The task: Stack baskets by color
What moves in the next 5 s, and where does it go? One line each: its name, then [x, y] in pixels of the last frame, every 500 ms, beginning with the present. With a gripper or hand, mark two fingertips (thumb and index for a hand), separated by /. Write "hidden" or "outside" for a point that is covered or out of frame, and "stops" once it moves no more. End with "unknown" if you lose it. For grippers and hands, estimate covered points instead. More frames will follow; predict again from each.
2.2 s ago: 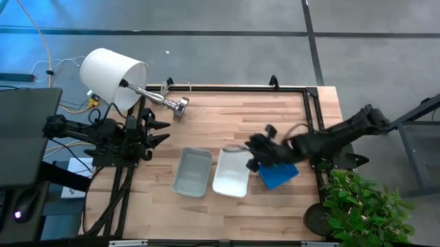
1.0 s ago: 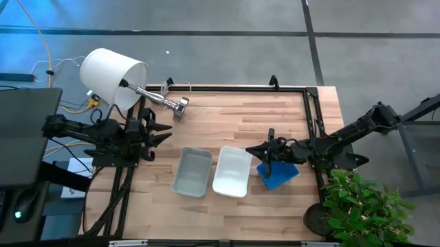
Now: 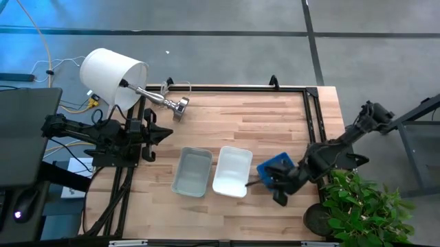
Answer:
blue plastic basket: [278, 171] [276, 169] [273, 166] [272, 165] [271, 165] [271, 165] [273, 164] [281, 160] stops
robot's left gripper: [173, 131]/[173, 131] [173, 131]/[173, 131] [173, 131]/[173, 131] [173, 131]/[173, 131] [173, 131]/[173, 131] [172, 131]/[172, 131] [173, 131]/[173, 131] [172, 132]/[172, 132] [173, 132]/[173, 132] [173, 127]/[173, 127] [173, 122]/[173, 122]
robot's right gripper: [267, 187]/[267, 187] [291, 187]/[291, 187] [295, 164]/[295, 164] [283, 145]/[283, 145] [267, 140]/[267, 140] [255, 151]/[255, 151] [254, 169]/[254, 169] [261, 176]/[261, 176] [252, 153]/[252, 153] [252, 131]/[252, 131] [252, 132]/[252, 132]

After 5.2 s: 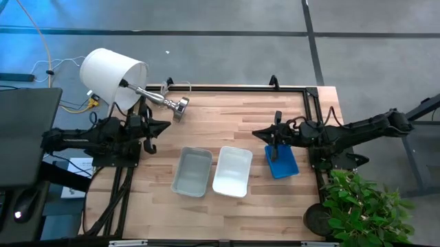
robot's left gripper: [171, 122]/[171, 122] [174, 129]/[174, 129] [176, 133]/[176, 133] [176, 137]/[176, 137] [176, 137]/[176, 137] [176, 140]/[176, 140] [176, 144]/[176, 144] [176, 138]/[176, 138] [174, 139]/[174, 139] stops
robot's right gripper: [252, 132]/[252, 132] [252, 131]/[252, 131] [252, 133]/[252, 133] [264, 131]/[264, 131] [281, 131]/[281, 131] [276, 137]/[276, 137] stops

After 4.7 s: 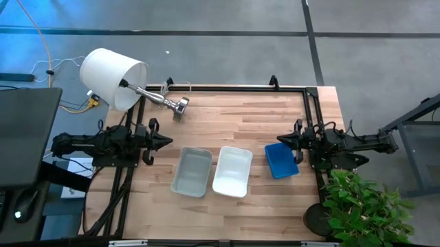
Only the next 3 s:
human hand: outside outside outside outside [1, 218]/[12, 204] [3, 215]/[21, 193] [4, 216]/[21, 195]

